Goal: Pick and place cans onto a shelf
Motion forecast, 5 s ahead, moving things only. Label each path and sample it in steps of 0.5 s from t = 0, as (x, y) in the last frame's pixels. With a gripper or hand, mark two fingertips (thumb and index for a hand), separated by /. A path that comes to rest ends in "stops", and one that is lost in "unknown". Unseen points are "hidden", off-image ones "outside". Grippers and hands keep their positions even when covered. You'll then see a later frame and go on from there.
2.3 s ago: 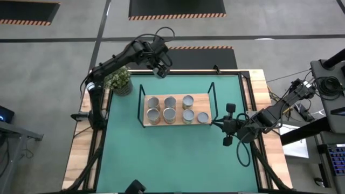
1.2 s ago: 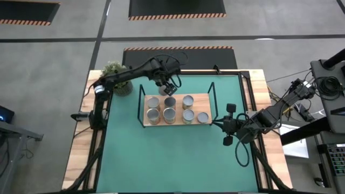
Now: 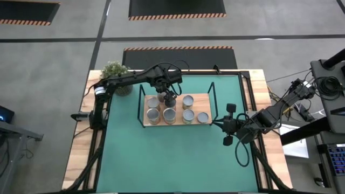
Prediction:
robot's left gripper: (160, 87)/(167, 96) (160, 87)/(167, 96) (161, 87)/(168, 95) (160, 87)/(168, 96) (166, 80)/(173, 91) (180, 104)/(180, 114) (177, 115)/(176, 120) (159, 99)/(159, 101) (139, 88)/(140, 89) stops
robot's right gripper: (212, 122)/(212, 122) (212, 122)/(212, 122) (212, 122)/(212, 122) (212, 122)/(212, 122) (212, 122)/(212, 122) (212, 122)/(212, 122) (210, 122)/(210, 121) (192, 110)/(192, 110) (170, 96)/(170, 96) (173, 86)/(173, 86) (172, 86)/(172, 86)

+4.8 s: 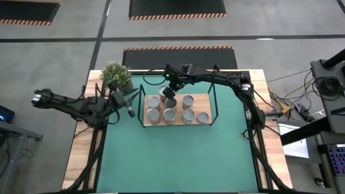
silver-topped can: (164, 94) (164, 94) (162, 94) (160, 94) (158, 95) (157, 95) (156, 95) stops
robot's right gripper: (172, 86)/(172, 86) (172, 87)/(172, 87) (167, 90)/(167, 90) (168, 92)/(168, 92) (159, 89)/(159, 89) (158, 92)/(158, 92) (155, 92)/(155, 92) (157, 90)/(157, 90) (165, 89)/(166, 89) (162, 90)/(162, 90) (159, 89)/(159, 89)

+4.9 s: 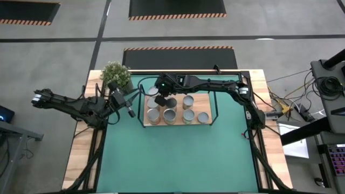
robot's right gripper: (159, 89)/(159, 89) (157, 91)/(157, 91) (163, 85)/(163, 85) (159, 87)/(159, 87) (158, 89)/(158, 89) (158, 115)/(158, 115) (160, 118)/(160, 118) (157, 121)/(157, 121) (151, 124)/(151, 124) (153, 125)/(153, 125) (158, 123)/(158, 123)

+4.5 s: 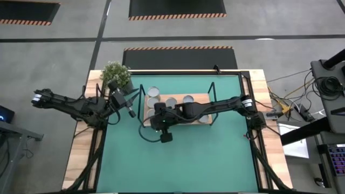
robot's right gripper: (153, 125)/(153, 125) (158, 123)/(158, 123) (158, 122)/(158, 122) (159, 121)/(159, 121) (156, 121)/(156, 121) (152, 114)/(152, 114) (153, 115)/(153, 115) (153, 115)/(153, 115) (151, 115)/(151, 115) (155, 110)/(155, 110) (171, 103)/(171, 103)

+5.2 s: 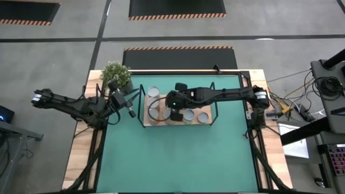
hand on the right: outside (2, 107)/(16, 105) (23, 64)/(38, 64) (56, 3)/(70, 6) outside outside outside outside outside outside outside
robot's left gripper: (140, 89)/(141, 91) (140, 89)/(141, 91) (140, 89)/(141, 91) (140, 89)/(141, 91) (140, 89)/(141, 91) (140, 89)/(141, 91) (144, 95)/(144, 97) (140, 122)/(139, 124) (134, 121)/(133, 123) stops
robot's right gripper: (172, 102)/(172, 102) (170, 102)/(170, 102) (168, 102)/(168, 102) (168, 102)/(168, 102) (168, 102)/(168, 102) (174, 110)/(174, 110) (191, 115)/(191, 115) (206, 115)/(206, 115) (213, 114)/(213, 114) (217, 112)/(217, 112) (220, 111)/(220, 111)

